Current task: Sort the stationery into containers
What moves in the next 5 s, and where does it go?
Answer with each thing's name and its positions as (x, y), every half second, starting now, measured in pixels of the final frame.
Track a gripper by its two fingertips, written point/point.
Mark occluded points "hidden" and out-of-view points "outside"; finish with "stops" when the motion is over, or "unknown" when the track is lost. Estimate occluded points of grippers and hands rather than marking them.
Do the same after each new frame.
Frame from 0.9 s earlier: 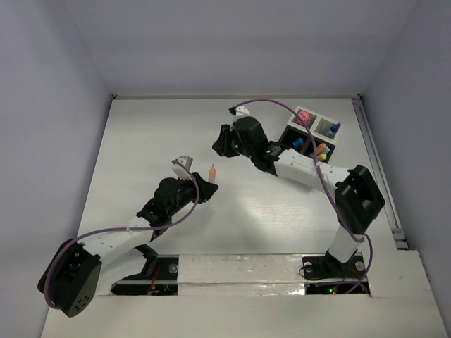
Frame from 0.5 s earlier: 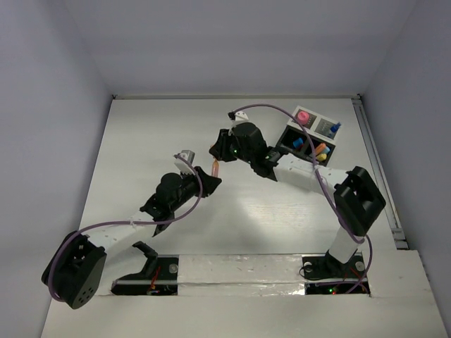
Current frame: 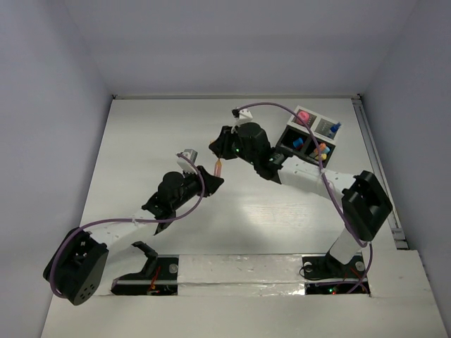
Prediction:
orange highlighter body: (217, 172) (217, 172) (216, 169) (216, 166) (215, 165) (216, 169) (216, 173) (215, 173) (214, 172) (265, 150) (316, 149)
orange highlighter cap: (214, 145) (215, 149) (215, 151) (216, 151) (216, 150) (217, 156) (217, 160) (217, 160) (217, 160) (242, 132) hidden
robot's left gripper: (220, 178)/(222, 178) (220, 178)/(222, 178) (219, 175)/(222, 175) (219, 171)/(221, 171) (218, 170)/(221, 171) (219, 175)/(222, 176) (219, 185)/(221, 186) (216, 187)/(219, 187) (215, 180)/(218, 181) (193, 167)/(209, 173) (178, 163)/(200, 172)
robot's right gripper: (211, 145)/(215, 144) (213, 149)/(217, 149) (212, 151)/(217, 151) (211, 150)/(216, 149) (210, 151)/(215, 151) (213, 158)/(217, 158) (213, 169)/(218, 169) (212, 171)/(217, 171) (215, 159)/(219, 159) (283, 112)/(289, 114) (326, 125)/(332, 128)

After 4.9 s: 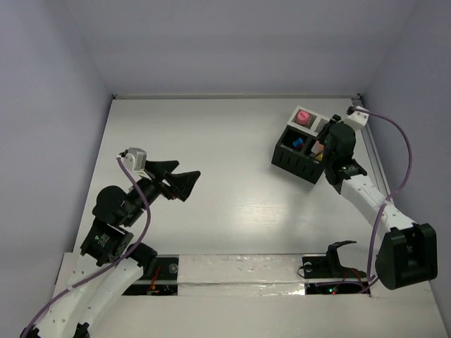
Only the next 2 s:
robot's left gripper: (179, 161)/(200, 171) (176, 164)/(198, 172) (174, 164)/(197, 170) (171, 161)/(195, 166) (151, 140)/(177, 146)
robot's right gripper: (328, 124)/(333, 126) (323, 129)/(329, 131) (314, 126)/(333, 132) (311, 123)/(334, 127) (350, 133)/(375, 131)

